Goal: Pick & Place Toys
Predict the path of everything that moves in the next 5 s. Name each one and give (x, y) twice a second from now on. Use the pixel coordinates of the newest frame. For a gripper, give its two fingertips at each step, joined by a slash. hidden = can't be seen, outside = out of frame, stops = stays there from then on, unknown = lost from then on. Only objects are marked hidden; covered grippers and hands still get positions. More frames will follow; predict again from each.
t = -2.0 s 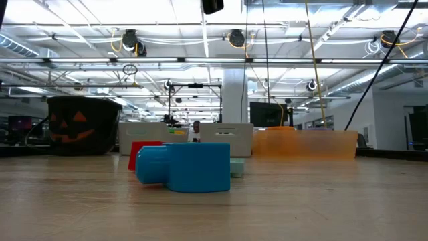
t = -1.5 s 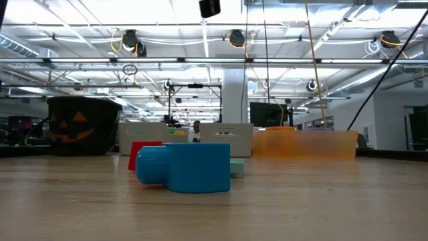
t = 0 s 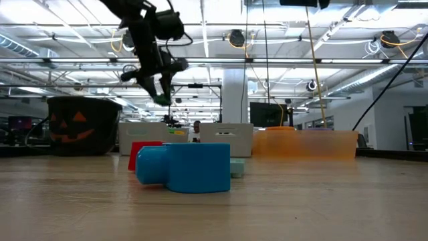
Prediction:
green toy block: (162, 100) (161, 115) hidden hidden hidden hidden hidden hidden hidden hidden hidden
robot's left gripper: (162, 100)/(171, 99) (159, 118)/(167, 117) (157, 127)/(163, 127) (160, 129)/(164, 129) (161, 138)/(165, 138) (161, 138)/(166, 138) (173, 101)/(180, 98) (219, 18)/(225, 0) (254, 9)/outside (221, 19)/outside (171, 58)/(181, 33)
robot's right gripper: outside/(280, 4) (275, 5)/(280, 12) (272, 10)/(278, 17) (270, 16)/(276, 22) (269, 19)/(276, 26) (269, 19)/(276, 26) (270, 20)/(276, 26) (270, 20)/(276, 26) (269, 32)/(275, 42) (277, 48)/(280, 61) (273, 42)/(276, 56)

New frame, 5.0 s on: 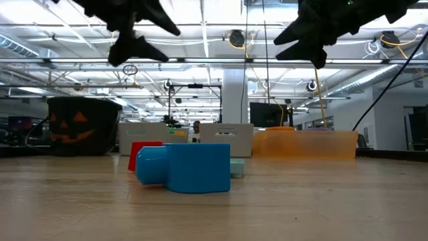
blue toy block: (185, 167) (185, 167) (185, 167) (185, 167) (185, 167) (185, 167) (187, 168) (203, 171) (274, 186) (302, 191) (302, 191)
robot's left gripper: (171, 58)/(181, 33) (168, 66)/(181, 32) (143, 52)/(153, 5) (119, 70)/(104, 30) (143, 110)/(115, 91) (163, 129)/(141, 115) (153, 153)/(132, 144) (148, 150)/(141, 147) (149, 146)/(146, 144) (155, 112)/(150, 80) (218, 60)/(226, 15)
robot's right gripper: (273, 42)/(276, 56) (270, 35)/(273, 51) outside/(269, 19) outside/(249, 6) outside outside outside outside outside outside outside

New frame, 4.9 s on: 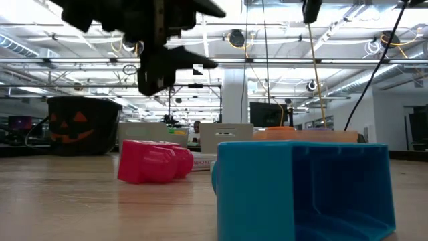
red toy block: (154, 162) (154, 162) (154, 162) (154, 162) (154, 162) (154, 162) (154, 161) (154, 161) (164, 151) (173, 96) hidden
robot's left gripper: (212, 65)/(217, 16) (190, 62)/(206, 40) (179, 118)/(199, 102) (198, 108)/(217, 91) (191, 116)/(220, 89) (139, 132)/(178, 98) (141, 152)/(183, 127) (134, 170)/(171, 153) (166, 158)/(169, 157) (177, 104)/(179, 101) outside
robot's right gripper: outside outside/(284, 4) outside/(287, 9) outside/(288, 13) outside/(289, 16) outside/(289, 17) (296, 13)/(294, 37) (296, 12)/(294, 36) (296, 12)/(294, 36) (295, 5)/(292, 30) outside

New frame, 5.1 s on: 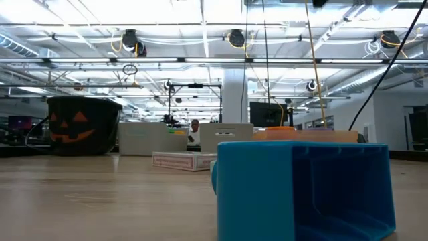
robot's left gripper: outside outside outside outside outside outside outside outside outside (243, 0)/outside (252, 15)/(252, 6)

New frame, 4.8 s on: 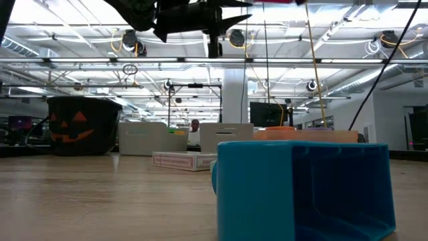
red toy block: (274, 0) (276, 1) (276, 1) (276, 1) (277, 1) (278, 0) (276, 2) (275, 3) (275, 3) (269, 5) (263, 5)
robot's left gripper: (251, 12)/(251, 3) (253, 10)/outside (258, 0)/outside outside outside outside outside outside outside outside (248, 2)/outside
robot's right gripper: outside outside outside outside outside outside outside outside/(267, 0) outside/(267, 0) outside/(266, 4) outside/(255, 5)

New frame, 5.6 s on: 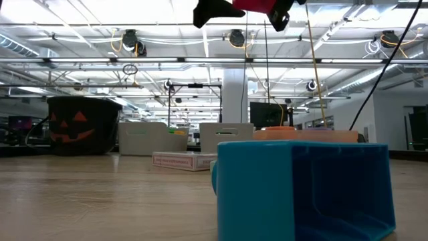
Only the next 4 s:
red toy block: (254, 2) (247, 1) (247, 2) (247, 2) (247, 3) (235, 8) (205, 21) (186, 50) (167, 79)
robot's left gripper: (244, 14)/outside (243, 17)/outside (245, 11)/outside (245, 6)/outside (246, 3)/outside (241, 12)/outside (207, 27)/(211, 17) (173, 55)/(178, 50) (155, 93)/(163, 89)
robot's right gripper: outside outside outside outside outside/(245, 1) outside/(254, 1) outside/(269, 10) (274, 15)/(274, 31) (269, 19)/(270, 35)

